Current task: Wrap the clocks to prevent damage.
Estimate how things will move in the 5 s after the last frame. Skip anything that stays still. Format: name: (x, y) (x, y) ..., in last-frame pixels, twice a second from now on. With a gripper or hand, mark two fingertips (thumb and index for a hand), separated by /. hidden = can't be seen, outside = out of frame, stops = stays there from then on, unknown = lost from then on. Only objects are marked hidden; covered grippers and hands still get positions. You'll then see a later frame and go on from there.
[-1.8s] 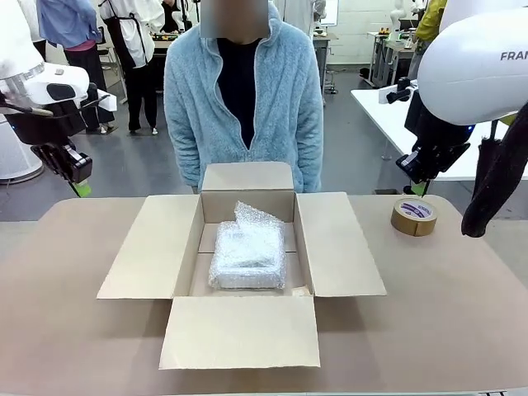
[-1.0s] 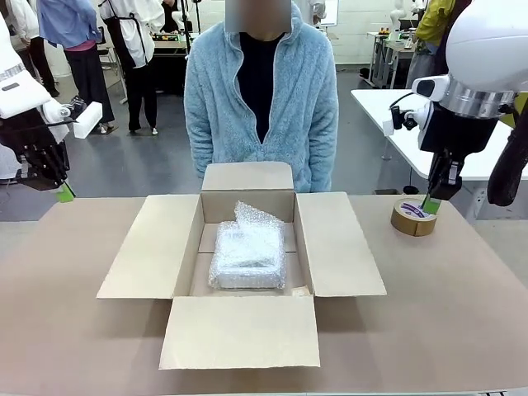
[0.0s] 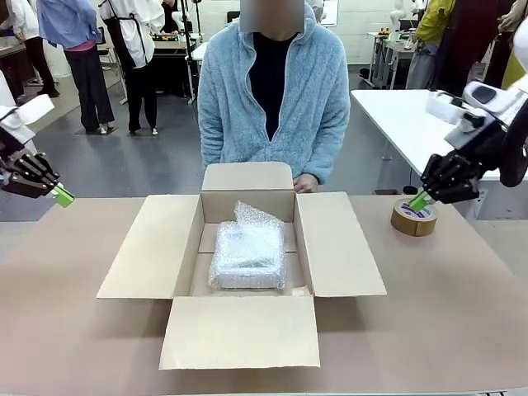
hand on the left: outside outside (204, 203)/(200, 211) (202, 199)/(198, 207) (202, 171)/(202, 171) (205, 170)/(205, 172) (210, 197)/(204, 209) (214, 224)/(203, 246) (225, 231)/(205, 258) (233, 231)/(208, 256) (231, 235)/(209, 256)
hand on the right: (295, 183)/(296, 191) (290, 172)/(295, 183) (293, 167)/(296, 177) (276, 182)/(285, 196) (264, 192)/(279, 212) (264, 193)/(280, 215) (265, 195)/(280, 216) (266, 197)/(280, 217) (268, 196)/(279, 213) (294, 196)/(300, 207) outside
robot's left gripper: (70, 204)/(70, 204) (72, 214)/(73, 213) (71, 215)/(71, 215) (81, 219)/(81, 218) (90, 219)/(90, 219) stops
robot's right gripper: (413, 208)/(413, 208) (423, 217)/(423, 217) (422, 217)/(422, 217) (419, 216)/(420, 217) stops

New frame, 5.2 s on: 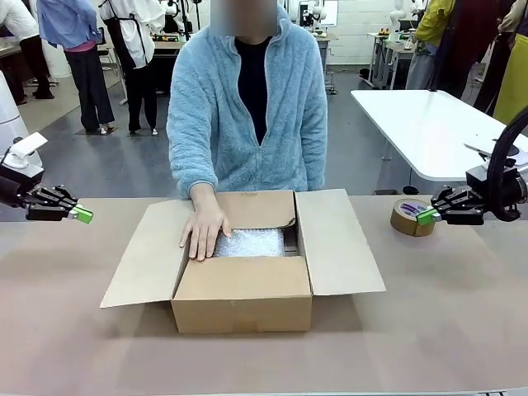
cardboard box: (243, 262) (243, 262) (243, 262) (243, 262) (243, 262) (243, 262) (243, 259) (238, 256) (225, 259) (221, 262) (221, 262)
robot's left gripper: (90, 220)/(90, 220) (93, 238)/(93, 238) (93, 245)/(93, 245) stops
robot's right gripper: (419, 220)/(419, 221) (419, 220)/(419, 221) (419, 220)/(419, 220) (417, 221)/(417, 221) (384, 240)/(385, 240) (366, 250)/(366, 250) (362, 240)/(362, 241) (340, 225)/(340, 225) (296, 228)/(296, 228) (279, 225)/(279, 225) (283, 221)/(283, 221)

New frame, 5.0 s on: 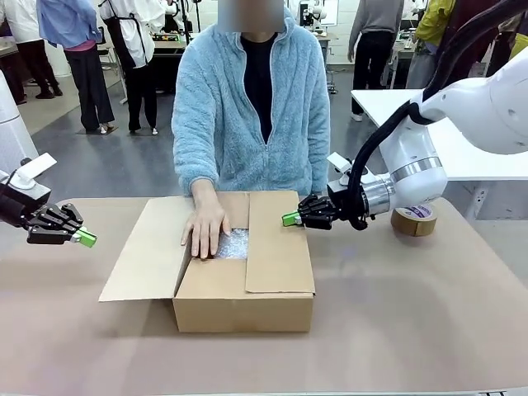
cardboard box: (221, 262) (221, 262) (221, 262) (221, 262) (221, 262) (221, 262) (221, 260) (227, 258) (238, 259) (243, 262) (243, 264)
hand on the left: (229, 235)/(214, 254) (234, 203)/(225, 215) (229, 193)/(223, 202) (216, 199)/(212, 208) (206, 204)/(203, 212) outside (220, 203)/(216, 211) stops
robot's left gripper: (93, 245)/(93, 244) (93, 245)/(93, 245) (93, 245)/(93, 245) (93, 245)/(93, 245) (94, 251)/(94, 250) (119, 270)/(119, 270) (136, 257)/(136, 257) (152, 240)/(152, 240) (182, 226)/(182, 226) (205, 233)/(205, 233) (210, 236)/(210, 236)

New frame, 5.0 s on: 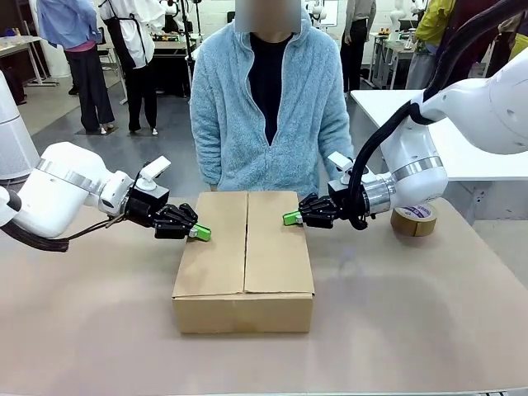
brown tape roll: (413, 217) (413, 217) (323, 163) (283, 141) (257, 154) (244, 161) (241, 175) (241, 189) (244, 194) stops
hand on the left: (219, 202)/(216, 210) (221, 198)/(218, 206) (253, 156)/(254, 162) (263, 131)/(266, 143) (251, 134)/(249, 146) (236, 145)/(237, 156) (232, 179)/(232, 191) (233, 235)/(232, 245) (239, 285)/(236, 296) (242, 299)/(238, 309) (255, 285)/(251, 299)
hand on the right: outside (396, 208)/(415, 210) (329, 147)/(326, 160) (298, 147)/(285, 157) (266, 149)/(260, 157) (245, 143)/(247, 153) (236, 148)/(245, 161) (238, 163)/(248, 177) (240, 170)/(251, 183) stops

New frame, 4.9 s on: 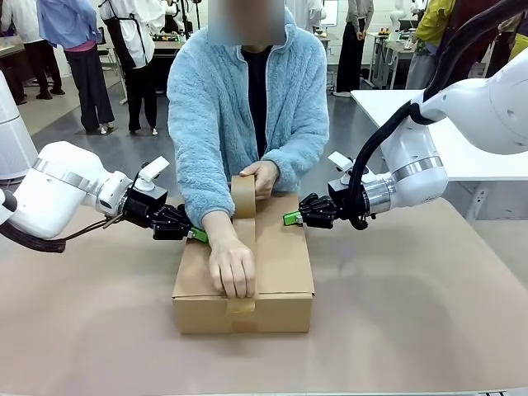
brown tape roll: (243, 197) (245, 192) (245, 178) (243, 169) (246, 176) (246, 186) (247, 188) (249, 182) (289, 184) (380, 201) (404, 216)
hand on the left: (252, 285)/(251, 296) (270, 285)/(252, 310) (273, 285)/(252, 313) (272, 283)/(252, 312) (274, 280)/(253, 312) (276, 280)/(257, 319) (276, 223)/(266, 249) (263, 196)/(265, 214) (255, 190)/(262, 204) (250, 193)/(260, 204) (248, 194)/(258, 204)
hand on the right: (240, 173)/(251, 186) (239, 171)/(252, 184) (241, 156)/(252, 169) (242, 148)/(251, 162) (245, 162)/(255, 171) (244, 176)/(254, 182) (245, 178)/(255, 186) (248, 173)/(257, 183) (285, 173)/(296, 183) (366, 186)/(381, 191) (382, 188)/(394, 195)

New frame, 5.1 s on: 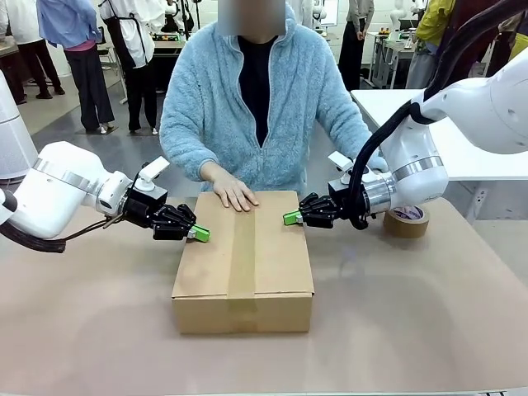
cardboard box: (243, 264) (243, 264) (243, 264) (243, 264) (243, 264) (243, 264) (243, 264) (242, 256) (260, 230) (308, 185) (380, 148)
hand on the left: (248, 194)/(257, 205) (232, 189)/(225, 200) (215, 196)/(210, 205) (205, 201)/(202, 209) (204, 202)/(200, 212) (201, 199)/(196, 213) (197, 195)/(191, 213) (202, 186)/(190, 207) (219, 170)/(207, 191) (252, 144)/(247, 164) (319, 125)/(328, 142)
hand on the right: (382, 188)/(394, 196) (317, 194)/(321, 202) outside outside outside outside (294, 188)/(303, 213) (287, 184)/(301, 207) (294, 169)/(309, 190) (318, 141)/(334, 158) (354, 114)/(370, 120)
robot's left gripper: (209, 237)/(209, 237) (209, 237)/(209, 237) (205, 226)/(205, 226) (151, 185)/(151, 185) (89, 176)/(89, 176) (90, 177)/(90, 177) (90, 177)/(90, 177) (85, 179)/(93, 175) (80, 182)/(95, 173) (72, 184)/(96, 170) (71, 180)/(95, 163)
robot's right gripper: (284, 220)/(284, 220) (284, 220)/(284, 220) (286, 211)/(286, 211) (309, 185)/(309, 185) (336, 169)/(336, 169) (337, 170)/(337, 170) (336, 169)/(336, 170) (337, 164)/(339, 173) (349, 166)/(354, 184) (345, 169)/(351, 189) (345, 169)/(350, 189)

